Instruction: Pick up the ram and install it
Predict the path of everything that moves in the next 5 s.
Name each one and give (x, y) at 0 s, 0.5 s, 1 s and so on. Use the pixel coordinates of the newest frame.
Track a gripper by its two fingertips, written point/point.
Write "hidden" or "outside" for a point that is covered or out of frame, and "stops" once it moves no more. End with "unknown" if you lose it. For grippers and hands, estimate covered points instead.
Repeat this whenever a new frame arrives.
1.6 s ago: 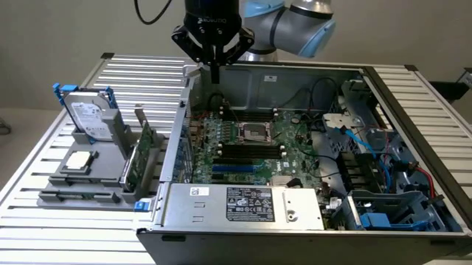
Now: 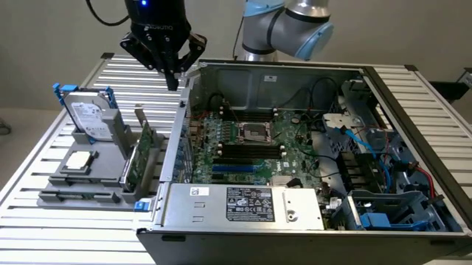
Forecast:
gripper: (175, 86)/(175, 86) (162, 89)/(162, 89) (148, 92)/(148, 92) (134, 95)/(134, 95) (120, 98)/(120, 98) (106, 102)/(106, 102) (93, 107)/(92, 107) (83, 113)/(82, 113) (73, 120)/(73, 120) (64, 127)/(64, 127) (58, 131)/(57, 131)

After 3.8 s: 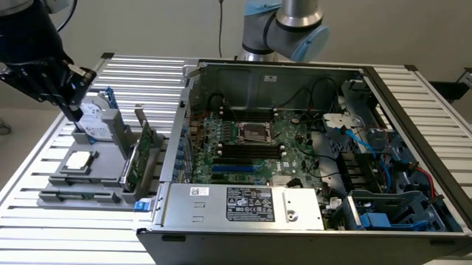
gripper: (77, 117)/(77, 117) (68, 124)/(68, 124) (59, 131)/(59, 131) (58, 131)/(57, 131) stops

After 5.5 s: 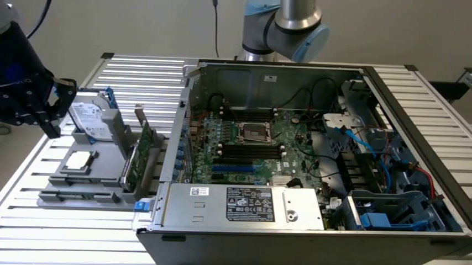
gripper: (55, 135)/(55, 135) (55, 136)/(55, 136) (55, 137)/(55, 137) (56, 138)/(55, 138) (56, 139)/(55, 140) (56, 141)/(56, 141) (56, 142)/(56, 142) (56, 143)/(56, 143) stops

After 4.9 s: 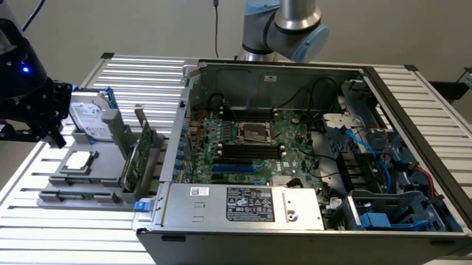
gripper: (58, 145)/(58, 146) (59, 146)/(59, 146) (60, 147)/(60, 147) (61, 147)/(61, 148) (62, 146)/(59, 151) (64, 146)/(56, 158) (65, 152)/(57, 165) (65, 159)/(57, 172) (66, 165)/(58, 178) (67, 170)/(60, 183) (69, 174)/(62, 187)

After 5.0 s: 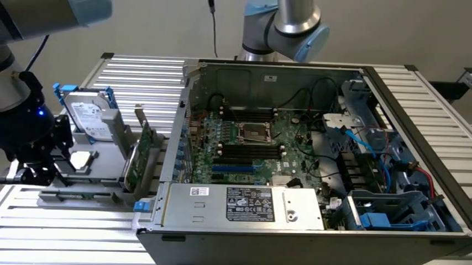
gripper: (69, 174)/(62, 187) (70, 177)/(64, 190) (72, 180)/(66, 193) (73, 183)/(67, 196) (75, 184)/(70, 197) (78, 185)/(73, 198) (80, 187)/(76, 200) (82, 190)/(78, 202) stops

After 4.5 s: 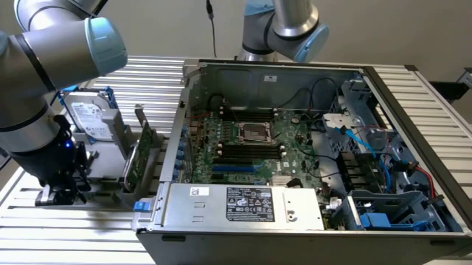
gripper: (84, 192)/(79, 205) (85, 192)/(80, 204) (85, 191)/(80, 204) (84, 191)/(79, 204) (84, 191)/(79, 204) (83, 193)/(80, 202) (83, 195)/(81, 200) (82, 196)/(81, 198) (82, 196)/(81, 198) (81, 195)/(80, 197) (77, 190)/(76, 192)

